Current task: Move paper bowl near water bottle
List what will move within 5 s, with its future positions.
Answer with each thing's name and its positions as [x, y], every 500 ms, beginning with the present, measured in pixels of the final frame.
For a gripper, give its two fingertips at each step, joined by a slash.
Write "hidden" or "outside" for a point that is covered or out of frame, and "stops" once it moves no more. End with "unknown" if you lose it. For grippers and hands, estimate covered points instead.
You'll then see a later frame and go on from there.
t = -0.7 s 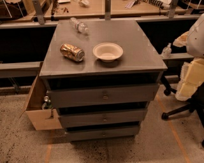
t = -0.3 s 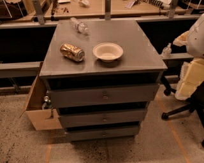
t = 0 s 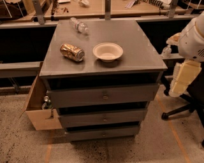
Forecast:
robot gripper: [167, 42]/[171, 95] [156, 38]/[161, 88] [148, 31]/[154, 80] [142, 23]/[149, 73] [139, 21]/[145, 71] [138, 21]/[144, 70] [134, 24]/[139, 66] [128, 29]/[132, 60] [122, 34]/[125, 53] [121, 42]/[124, 57] [120, 45]/[122, 57]

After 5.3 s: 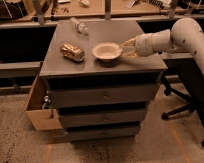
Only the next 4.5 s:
white paper bowl: [107, 52] [105, 49] [104, 42] [103, 32] [103, 23] [101, 26] [98, 30] [98, 31] stops
robot gripper: [119, 48]/[120, 56] [116, 48]/[117, 54] [115, 43]/[115, 48] [113, 35]/[114, 39] [111, 26]/[113, 31] [108, 28]/[109, 32] [105, 30]/[107, 34] [102, 28]/[107, 39] [100, 26]/[107, 43] [104, 12]/[114, 46]

